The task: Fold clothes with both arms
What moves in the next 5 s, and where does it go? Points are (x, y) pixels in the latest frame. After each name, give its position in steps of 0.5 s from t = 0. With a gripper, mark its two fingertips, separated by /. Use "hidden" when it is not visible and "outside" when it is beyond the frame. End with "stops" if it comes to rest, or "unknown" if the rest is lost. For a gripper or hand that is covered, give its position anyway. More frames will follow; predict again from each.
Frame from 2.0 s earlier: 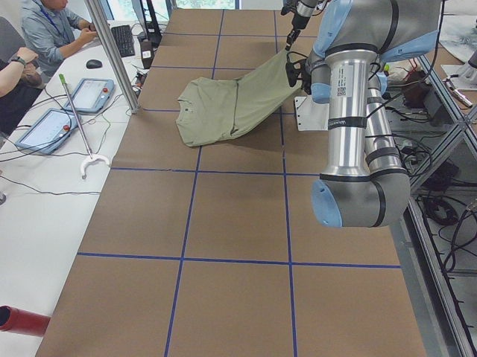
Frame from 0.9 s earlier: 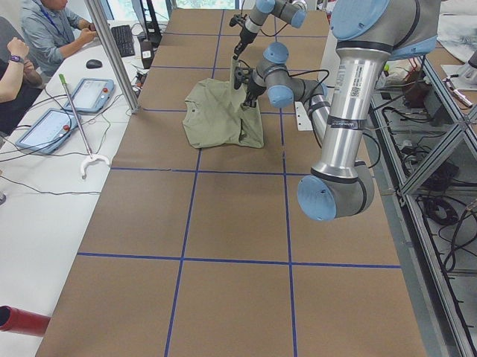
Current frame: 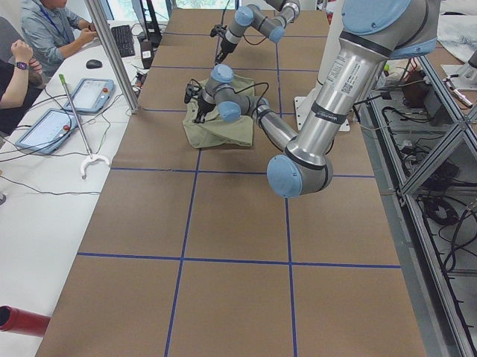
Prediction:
robot's left gripper: (197, 122)/(197, 122) (191, 141)/(191, 141) (191, 142)/(191, 141) (190, 142)/(191, 140) (194, 140)/(199, 126) (223, 146)/(227, 130) (243, 149)/(246, 135) (248, 148)/(250, 136) (250, 145)/(251, 141) (251, 145)/(251, 143) (249, 146)/(250, 145)
robot's right gripper: (217, 67)/(217, 67) (206, 76)/(206, 75) (202, 73)/(203, 72) (205, 76)/(205, 76) (207, 77)/(211, 71) (209, 75)/(214, 67) stops

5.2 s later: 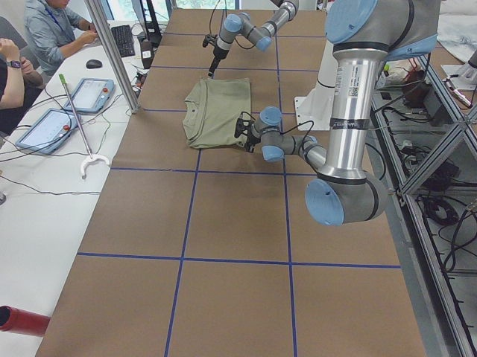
olive green shirt: (218, 112) (212, 118) (205, 124) (199, 129) (197, 129) (197, 129) (197, 129) (197, 129) (198, 129) (203, 125) (209, 120)
robot's left gripper: (246, 147)/(246, 146) (213, 158)/(213, 158) (162, 163)/(163, 163) (149, 164)/(153, 159) (153, 167)/(164, 155) stops
robot's right gripper: (210, 76)/(215, 68) (210, 77)/(215, 69) (211, 77)/(215, 69) (209, 83)/(213, 75) (195, 101)/(200, 94) (195, 105)/(198, 97) (197, 105)/(200, 99) (198, 104)/(199, 101) (201, 101)/(201, 100) (224, 90)/(224, 90) (237, 86)/(237, 85)

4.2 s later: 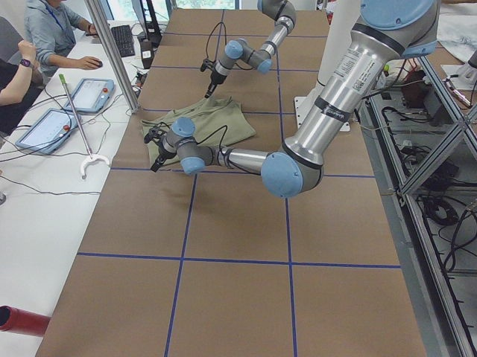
olive green shirt: (198, 129) (205, 123) (211, 118) (217, 114) stops
robot's left gripper: (154, 170)/(165, 157) (154, 170)/(165, 157) (154, 169)/(165, 156) (154, 168)/(165, 155) (155, 169)/(165, 155) (155, 169)/(166, 156) (156, 171)/(167, 158) (156, 171)/(167, 158) (156, 171)/(167, 157) (157, 170)/(168, 157) (161, 163)/(171, 149)
robot's right gripper: (207, 97)/(207, 97) (231, 88)/(231, 88) (236, 85)/(237, 83) (233, 87)/(234, 78) (247, 99)/(244, 87) (257, 104)/(253, 92) (256, 102)/(254, 97) (255, 99)/(255, 98) (256, 93)/(256, 93) (261, 93)/(260, 90) (251, 91)/(250, 81)

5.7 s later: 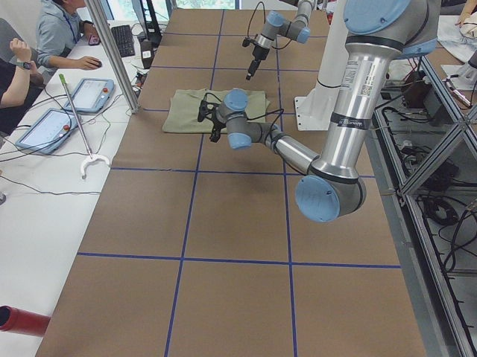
robot's left gripper: (213, 138)/(216, 120) (254, 125)/(250, 107) (260, 128)/(255, 113) (260, 131)/(255, 115) (263, 132)/(259, 117) (264, 134)/(260, 119) (265, 134)/(260, 119) (265, 133)/(261, 119) (263, 129)/(261, 124) stops
robot's right gripper: (247, 80)/(251, 77) (245, 77)/(251, 76) (245, 77)/(251, 76) (245, 77)/(251, 76) (245, 78)/(251, 76) (245, 78)/(251, 76) (245, 78)/(251, 77) (245, 78)/(251, 77) (246, 79)/(252, 78) (250, 88)/(256, 86) (254, 98)/(260, 95)

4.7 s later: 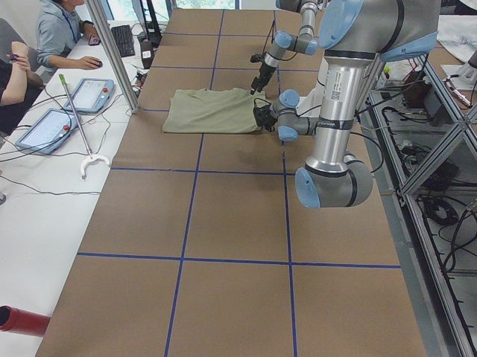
olive green shirt: (216, 112) (216, 112) (216, 112) (216, 112) (216, 112) (216, 112) (216, 112) (217, 111) (221, 110) (224, 110) (227, 111)
robot's left gripper: (262, 126)/(262, 125) (262, 126)/(262, 125) (262, 127)/(262, 126) (262, 126)/(262, 126) (262, 125)/(262, 125) (262, 125)/(262, 125) (262, 125)/(262, 125) (262, 126)/(262, 125) (262, 125)/(262, 124) (266, 111)/(266, 111) (280, 87)/(280, 86)
robot's right gripper: (251, 94)/(258, 92) (256, 99)/(263, 96) (258, 100)/(265, 97) (256, 100)/(261, 98) (256, 101)/(261, 99) (256, 101)/(262, 98) (256, 101)/(262, 98) (257, 101)/(261, 99) (258, 100)/(259, 100) (260, 90)/(261, 90) (269, 70)/(269, 70)

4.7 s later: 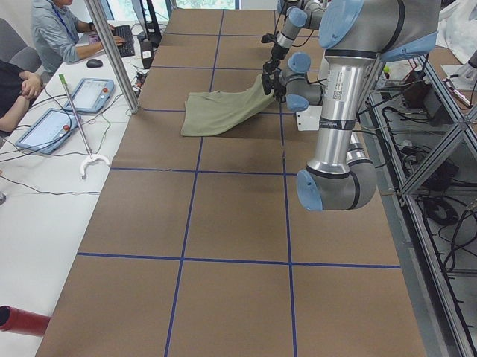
robot's left gripper: (274, 97)/(274, 96) (275, 88)/(275, 87) (242, 103)/(242, 102) (217, 119)/(217, 119) (208, 123)/(208, 122) (202, 120)/(202, 120) (201, 125)/(201, 121) (196, 126)/(201, 113) stops
robot's right gripper: (265, 79)/(265, 79) (267, 71)/(268, 70) (245, 78)/(245, 78) (227, 90)/(227, 90) (221, 94)/(221, 93) (216, 93)/(216, 93) (214, 96)/(215, 95) (211, 97)/(218, 90) (221, 104)/(225, 94) (219, 106)/(222, 94) (206, 99)/(210, 87)

